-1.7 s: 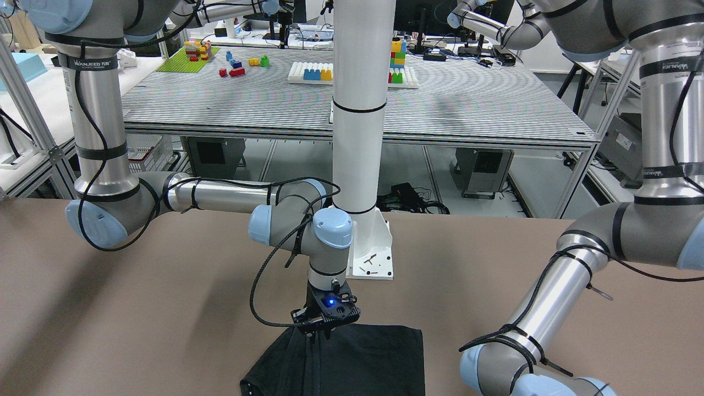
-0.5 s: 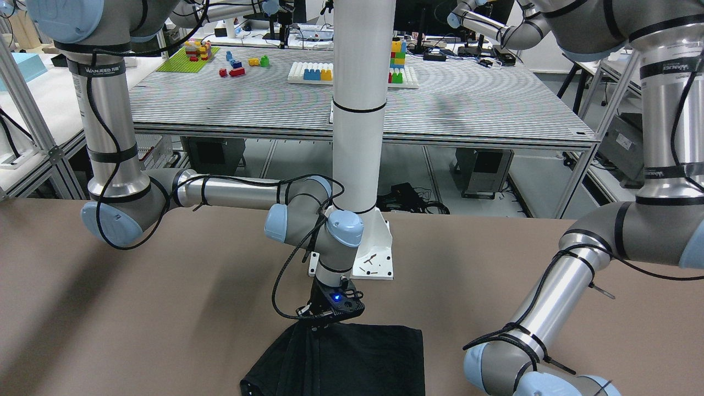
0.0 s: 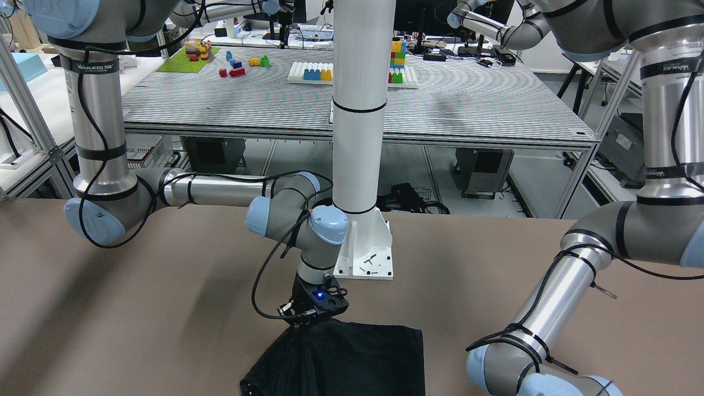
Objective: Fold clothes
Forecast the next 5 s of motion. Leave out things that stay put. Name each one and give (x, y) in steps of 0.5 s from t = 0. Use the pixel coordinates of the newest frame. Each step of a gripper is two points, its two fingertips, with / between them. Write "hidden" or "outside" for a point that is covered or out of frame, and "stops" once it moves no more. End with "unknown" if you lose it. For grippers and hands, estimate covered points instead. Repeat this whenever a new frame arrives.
black garment: (341, 361) (334, 358) (327, 355) (320, 352) stops
left gripper: (297, 326)/(301, 327) (282, 324)/(298, 325) (267, 322)/(295, 322) (252, 320)/(292, 320) outside outside outside (219, 386)/(254, 386) (236, 356)/(264, 358) (252, 327)/(274, 330) (264, 306)/(281, 309)

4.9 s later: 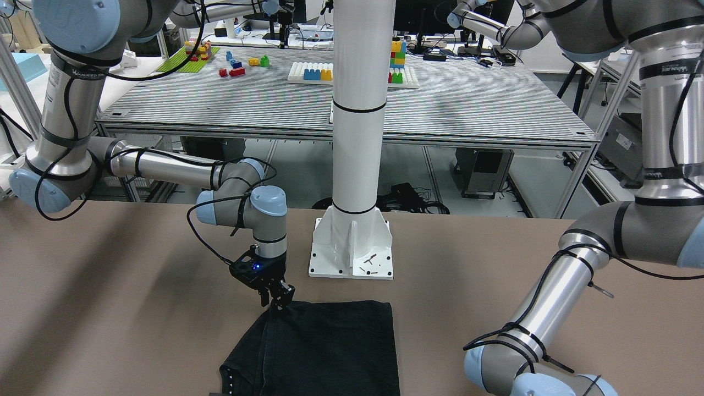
left gripper: (264, 306)/(282, 309) (265, 307)/(280, 310) (267, 309)/(278, 311) (269, 310)/(276, 311) (270, 308)/(276, 308) (272, 304)/(277, 304) (271, 299)/(277, 299) (270, 295)/(276, 295) stops
right gripper: outside outside outside outside outside outside outside outside (390, 306)/(410, 311) (388, 302)/(403, 306) (386, 299)/(395, 302)

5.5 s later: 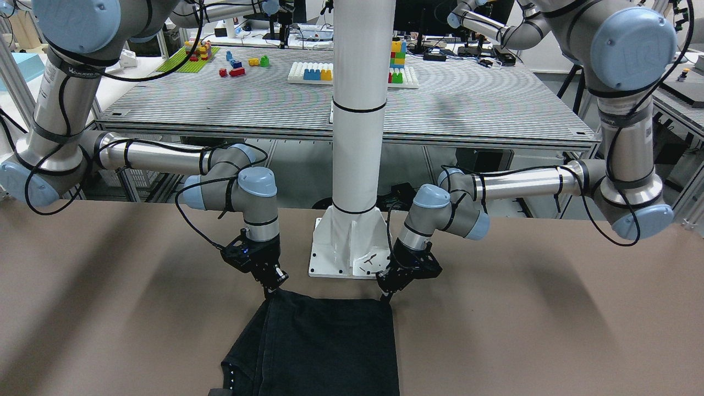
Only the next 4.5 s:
black garment: (319, 348) (318, 351) (317, 354) (316, 357) (280, 381) (254, 394) (246, 394) stops
left gripper: (268, 293)/(275, 293) (264, 306)/(271, 305) (261, 319)/(267, 318) (257, 332)/(263, 330) outside outside outside outside outside outside
right gripper: (384, 298)/(388, 299) (387, 310)/(392, 311) (390, 321)/(395, 323) (392, 332)/(398, 335) outside outside outside outside outside outside

